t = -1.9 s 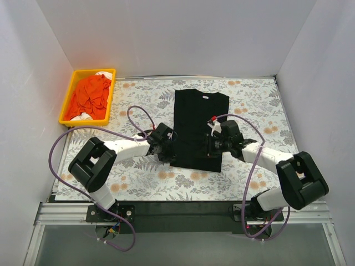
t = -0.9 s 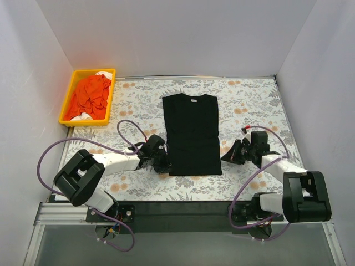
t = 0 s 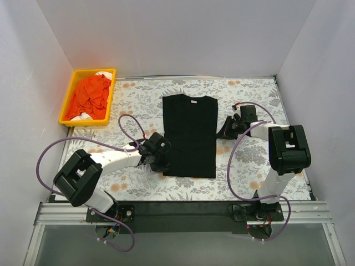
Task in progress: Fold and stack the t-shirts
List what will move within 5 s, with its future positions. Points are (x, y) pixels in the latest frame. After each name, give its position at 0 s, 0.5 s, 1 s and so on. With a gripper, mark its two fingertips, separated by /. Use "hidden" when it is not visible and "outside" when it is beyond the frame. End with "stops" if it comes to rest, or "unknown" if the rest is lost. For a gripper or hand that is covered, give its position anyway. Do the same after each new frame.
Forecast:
black t-shirt: (190, 135) (189, 136) (189, 136) (189, 136) (189, 136) (189, 136) (189, 137) (187, 145) (183, 146) (184, 137) (183, 134)
robot's left gripper: (167, 170)/(169, 169) (152, 168)/(162, 165) (149, 171)/(164, 167) (152, 171)/(166, 167) (154, 173)/(167, 170) (159, 175)/(169, 173) (166, 173)/(170, 172) (161, 185)/(163, 184) (158, 174)/(161, 174) (161, 143)/(163, 142) (160, 125)/(162, 125)
robot's right gripper: (216, 135)/(217, 136) (210, 148)/(220, 148) (206, 175)/(216, 175) (207, 175)/(216, 176) (209, 176)/(214, 177) (209, 176)/(210, 176) (210, 176)/(210, 176) (210, 186)/(210, 186) (209, 165)/(209, 165) (209, 132)/(209, 132) (206, 116)/(207, 116)

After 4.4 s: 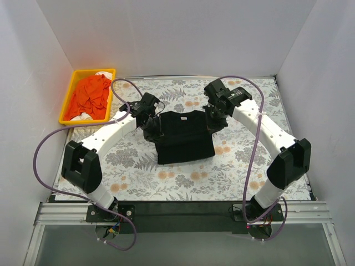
black t-shirt: (184, 137) (183, 135) (182, 132) (181, 130) stops
robot's left gripper: (161, 143)/(163, 143) (160, 125)/(162, 125) (162, 128)/(164, 127) (157, 123)/(162, 121) (152, 115)/(160, 112) (161, 117)/(166, 115) (157, 115)/(162, 112) (161, 124)/(166, 121) (160, 126)/(165, 123) (170, 145)/(172, 144) (165, 147)/(167, 146)
robot's right gripper: (209, 133)/(210, 133) (207, 116)/(207, 116) (206, 119)/(206, 119) (207, 117)/(213, 116) (203, 114)/(209, 112) (191, 111)/(195, 111) (195, 108)/(198, 109) (192, 114)/(195, 116) (193, 121)/(195, 123) (178, 144)/(179, 144) (199, 145)/(200, 145)

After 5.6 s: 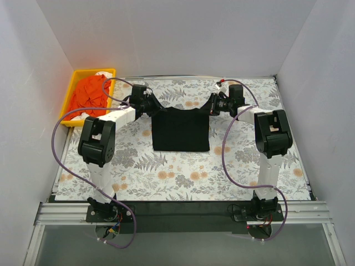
black t-shirt: (181, 129) (181, 129) (181, 129) (181, 129) (181, 129) (202, 124) (238, 116) (239, 115) (239, 113) (241, 105) (247, 92)
robot's left gripper: (165, 112)/(167, 110) (162, 117)/(164, 115) (132, 107)/(147, 98) (110, 148)/(126, 136) (116, 148)/(132, 139) (122, 144)/(139, 136) (129, 136)/(145, 128) (132, 132)/(149, 124) (130, 131)/(146, 123) stops
robot's right gripper: (197, 111)/(198, 112) (207, 117)/(209, 118) (213, 130)/(221, 132) (209, 144)/(218, 146) (204, 144)/(212, 146) (207, 136)/(208, 136) (263, 124)/(268, 126) (251, 132)/(258, 142) (243, 124)/(246, 132) (244, 119)/(245, 119) (251, 104)/(251, 105)

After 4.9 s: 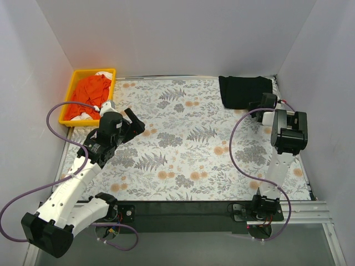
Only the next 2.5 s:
robot's left gripper: (128, 133)/(143, 123) (128, 134)/(143, 124) (120, 138)/(137, 128) (107, 143)/(127, 134) (97, 142)/(116, 134) (106, 144)/(125, 134)
robot's right gripper: (249, 105)/(249, 106) (255, 98)/(257, 105) (255, 109)/(262, 118) (274, 118)/(297, 128) (274, 131)/(300, 139) (266, 133)/(291, 138)

